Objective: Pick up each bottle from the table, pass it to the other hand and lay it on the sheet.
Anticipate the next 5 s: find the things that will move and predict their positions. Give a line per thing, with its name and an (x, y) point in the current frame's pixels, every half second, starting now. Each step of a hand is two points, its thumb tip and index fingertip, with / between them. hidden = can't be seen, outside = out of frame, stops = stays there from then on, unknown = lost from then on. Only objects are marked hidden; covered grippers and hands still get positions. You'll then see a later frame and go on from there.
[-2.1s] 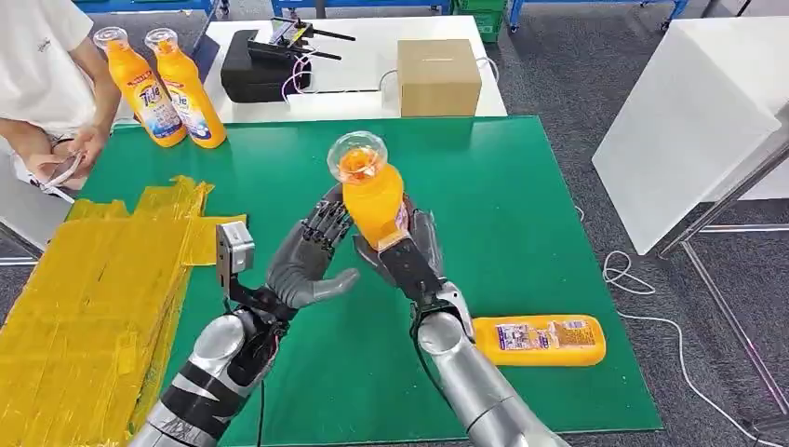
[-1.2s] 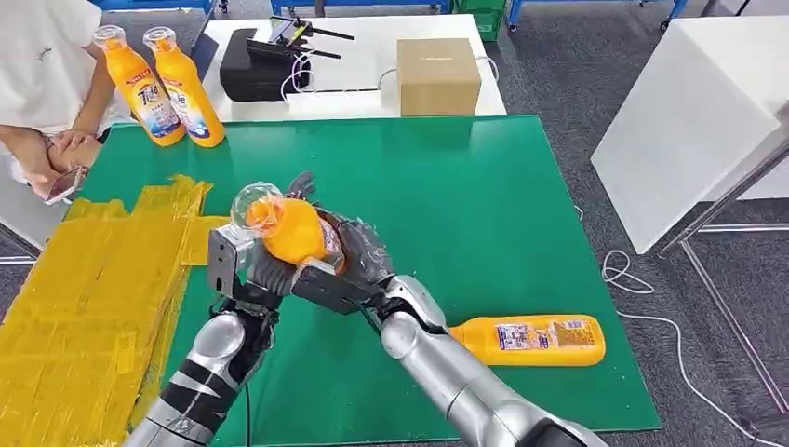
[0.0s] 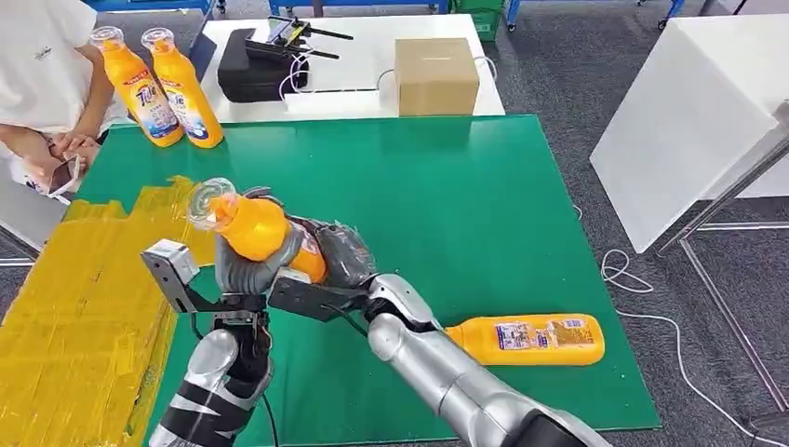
orange detergent bottle: (260, 232) (222, 206) (177, 211) (124, 251) (116, 278) (125, 273) (127, 275) (127, 275) (127, 275) (127, 275) (135, 258)
orange detergent bottle: (523, 341) (523, 341) (523, 341) (523, 341) (523, 341) (523, 341) (545, 353) (578, 378) (579, 397) (589, 389) (589, 393)
left robot hand: (297, 232)/(269, 190) (261, 199)/(213, 157) (218, 229)/(196, 165) (180, 253)/(175, 201) (169, 276)/(157, 233) (186, 263)/(158, 218) (187, 242)/(149, 196) (162, 237)/(124, 176) (177, 239)/(138, 163) (195, 248)/(156, 168) (197, 253)/(158, 176)
right robot hand: (284, 272)/(287, 217) (291, 307)/(302, 222) (360, 288)/(397, 196) (401, 298)/(430, 209) (434, 311)/(447, 229) (477, 320)/(478, 245) (552, 331)/(551, 262) (585, 342)/(584, 273) (556, 351)/(549, 280) (500, 305)/(509, 238) (483, 302)/(508, 229)
human hand on the right: (54, 144)/(62, 156) (57, 147)/(65, 158) (54, 149)/(63, 160) (52, 148)/(61, 160) (53, 147)/(62, 160) (54, 149)/(63, 161) (56, 149)/(64, 160) (53, 143)/(60, 155) (45, 130)/(52, 146) (60, 170)/(59, 195) (112, 236)/(115, 240)

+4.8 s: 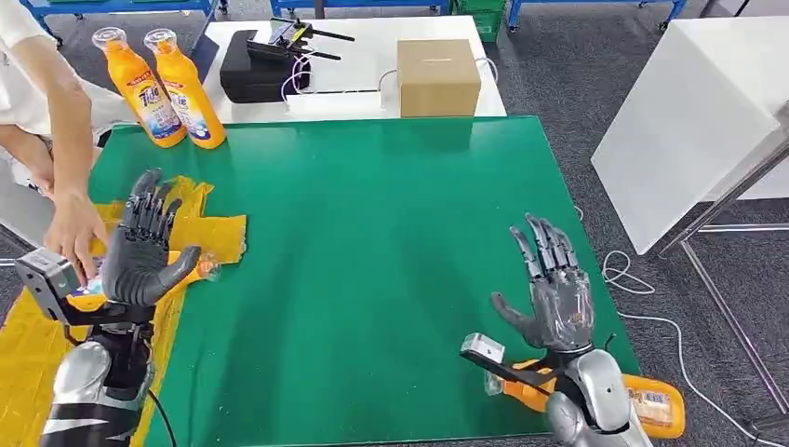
orange detergent bottle: (127, 275) (147, 232) (100, 154) (83, 101) (95, 96) stops
orange detergent bottle: (589, 396) (589, 388) (589, 386) (587, 385) (587, 384) (587, 384) (587, 384) (586, 378) (580, 365) (544, 352) (494, 274)
smartphone: (69, 186) (68, 189) (69, 188) (70, 188) (67, 190) (64, 190) (62, 188) (61, 191) (60, 192) (55, 189) (52, 187)
left robot hand: (197, 249)/(158, 170) (197, 258)/(158, 184) (190, 255)/(149, 182) (186, 246)/(144, 173) (189, 241)/(147, 168) (191, 248)/(151, 173) (193, 253)/(155, 177) (195, 251)/(157, 177) (199, 249)/(161, 175) (200, 248)/(162, 174) (253, 271)/(228, 187)
right robot hand: (493, 295)/(512, 227) (469, 312)/(503, 232) (482, 364)/(499, 275) (510, 411)/(506, 319) (552, 409)/(544, 322) (586, 409)/(573, 325) (610, 414)/(605, 345) (622, 414)/(618, 354) (620, 403)/(615, 344) (588, 388)/(576, 328) (516, 317)/(527, 259)
human hand on the right: (105, 241)/(92, 277) (123, 228)/(149, 185) (94, 139)/(118, 141) (78, 72)/(102, 102) (79, 53)/(105, 80) stops

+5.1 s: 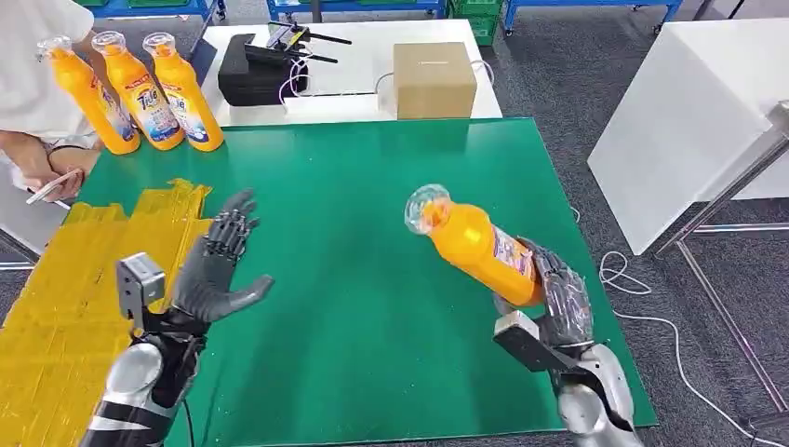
orange detergent bottle: (483, 249) (475, 170) (392, 170) (325, 225) (297, 234) (297, 239) (295, 242) (294, 246) (282, 239) (254, 219) (221, 207)
left robot hand: (271, 279)/(250, 191) (349, 301)/(349, 205) (362, 282)/(365, 180) (326, 253)/(293, 183) (304, 243)/(262, 184) (306, 245)/(270, 187) (308, 253)/(292, 190) (310, 260)/(314, 192) (302, 250)/(299, 199) (281, 217)/(242, 183) (258, 204)/(210, 173)
right robot hand: (497, 295)/(517, 238) (451, 237)/(503, 190) (370, 245)/(413, 198) (318, 293)/(355, 248) (304, 309)/(329, 255) (309, 311)/(331, 254) (316, 307)/(330, 248) (324, 303)/(328, 241) (323, 309)/(327, 241) (313, 327)/(323, 247) (344, 309)/(377, 223)

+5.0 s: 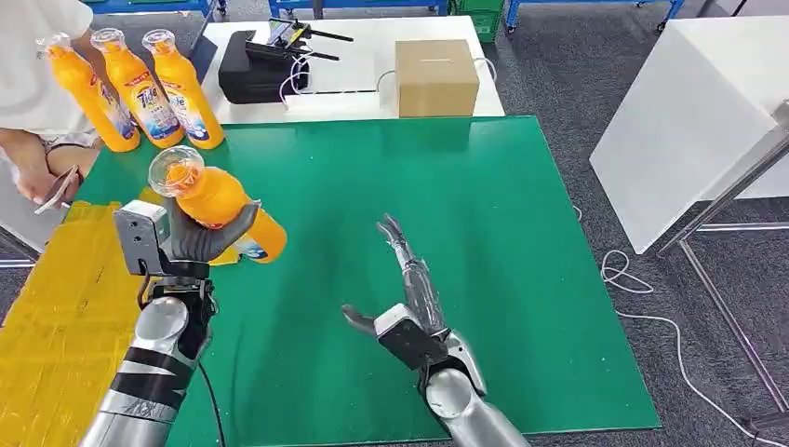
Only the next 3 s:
orange detergent bottle: (221, 207) (142, 215) (139, 253) (143, 271) (155, 260) (161, 262) (162, 268)
left robot hand: (258, 204)/(210, 173) (187, 235)/(187, 183) (186, 263)/(183, 220) (190, 277)/(184, 237) (202, 268)/(195, 223) (236, 264)/(215, 207) (265, 263)/(231, 196)
right robot hand: (344, 309)/(377, 223) (430, 299)/(470, 230) (488, 313)/(507, 223) (522, 321)/(530, 220) (521, 321)/(529, 220) (521, 327)/(531, 223) (521, 333)/(534, 227)

